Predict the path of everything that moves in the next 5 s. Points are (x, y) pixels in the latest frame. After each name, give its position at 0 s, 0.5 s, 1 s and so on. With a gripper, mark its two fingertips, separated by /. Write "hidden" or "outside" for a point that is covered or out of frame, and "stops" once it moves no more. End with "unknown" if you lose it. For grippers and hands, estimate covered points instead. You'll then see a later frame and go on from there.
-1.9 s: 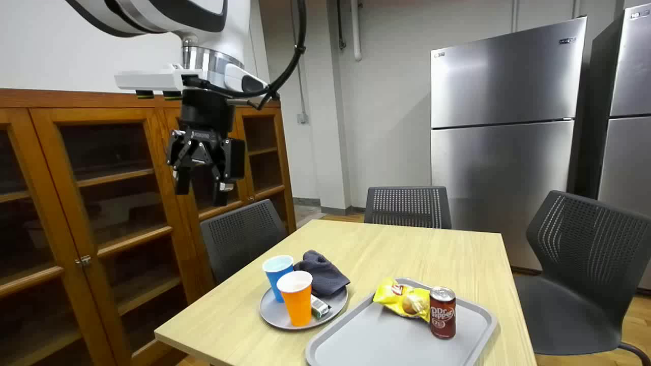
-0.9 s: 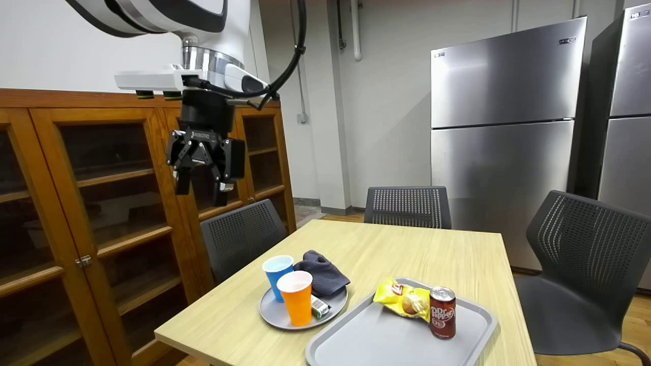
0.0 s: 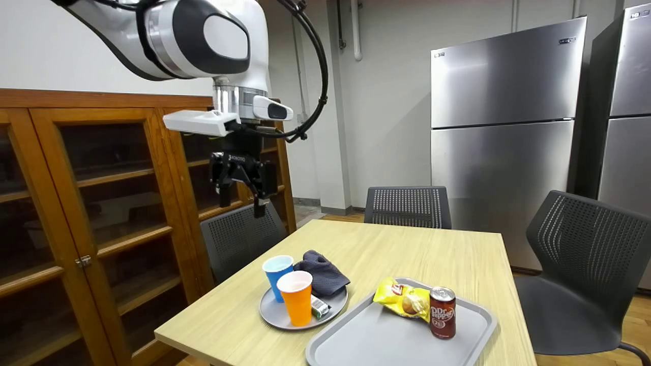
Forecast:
gripper: (260, 216)/(226, 207) (281, 231)/(251, 222) (296, 248)/(267, 239) (306, 261)/(279, 251) (313, 270)/(288, 260) (319, 284)/(293, 275) (321, 293)/(296, 285) (321, 297)/(296, 289) (318, 296)/(302, 291) (312, 292)/(311, 292) (312, 289)/(311, 288)

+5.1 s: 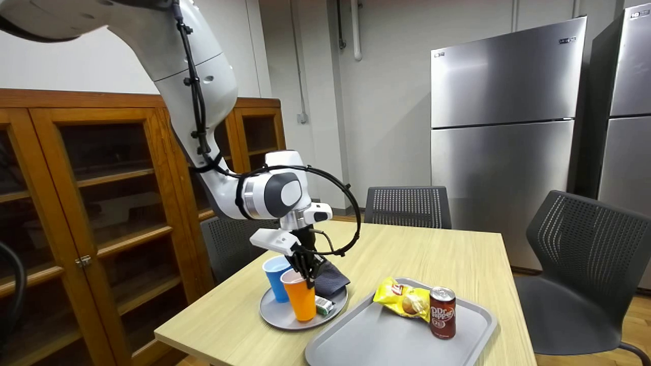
orange plastic cup: (299, 294) (289, 275) (278, 283) (268, 293) (258, 303) (257, 310) (259, 316) (265, 314) (268, 318) (269, 324) (269, 326)
gripper: (312, 287)/(311, 287) (302, 269)/(301, 268) (287, 267)/(286, 267) (278, 279)/(276, 279) (275, 296)/(274, 295) (275, 302)/(273, 301) (277, 309)/(275, 308) (283, 305)/(281, 305) (286, 310)/(284, 309) (287, 315)/(286, 315) (295, 316)/(278, 313)

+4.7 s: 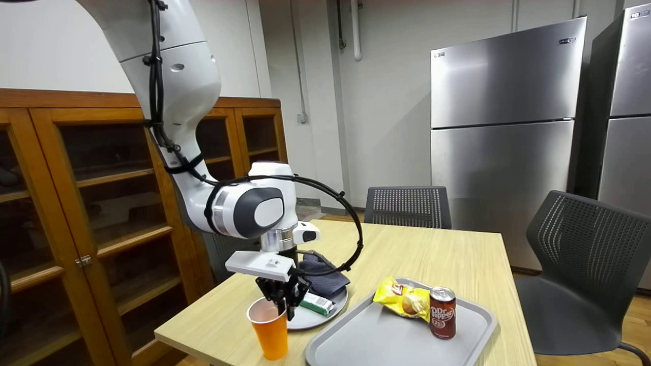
gripper: (290, 317)/(283, 316) (300, 311)/(274, 307) (302, 291)/(268, 286) (296, 274)/(262, 269) (296, 273)/(262, 269) (297, 271)/(265, 265) (291, 270)/(262, 263) (285, 271)/(259, 263) (288, 274)/(267, 265) (292, 272)/(273, 263) (294, 272)/(275, 262)

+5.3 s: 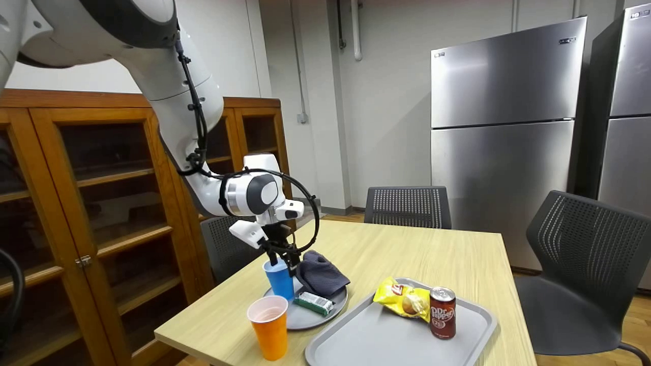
blue plastic cup: (280, 278) (280, 278) (280, 278) (279, 278) (276, 271) (264, 263) (248, 271) (232, 281) (217, 290) (212, 298) (209, 305)
gripper: (294, 274)/(275, 264) (294, 276)/(276, 267) (291, 275)/(281, 270) (287, 273)/(286, 273) (284, 267)/(283, 266) (274, 258)/(273, 258) (261, 260)/(260, 260) (243, 271)/(242, 270) (229, 284)/(228, 283) (225, 292)/(223, 292) (223, 297)/(222, 297)

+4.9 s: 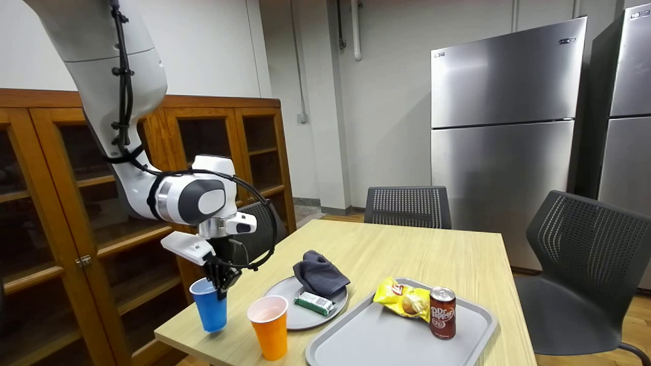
gripper: (223, 297)/(222, 296) (222, 300)/(221, 300) (226, 303)/(217, 299) (233, 302)/(211, 293) (235, 294)/(211, 284) (246, 279)/(222, 269) (270, 267)/(249, 255) (274, 265)/(253, 253) (274, 265)/(253, 253) (276, 265)/(256, 253) (293, 260)/(273, 248)

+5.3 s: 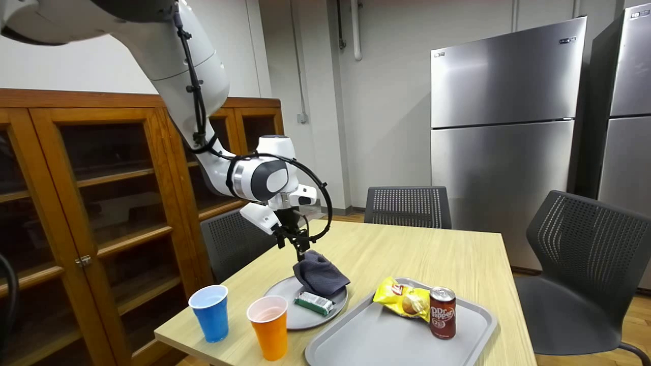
gripper: (302, 259)/(283, 248) (310, 259)/(291, 248) (317, 261)/(299, 250) (323, 263)/(304, 254) (324, 269)/(305, 261) (326, 273)/(306, 264) (324, 274)/(308, 267) (319, 273)/(315, 271) (318, 272)/(316, 272) (320, 264)/(318, 263) (317, 246)/(316, 246)

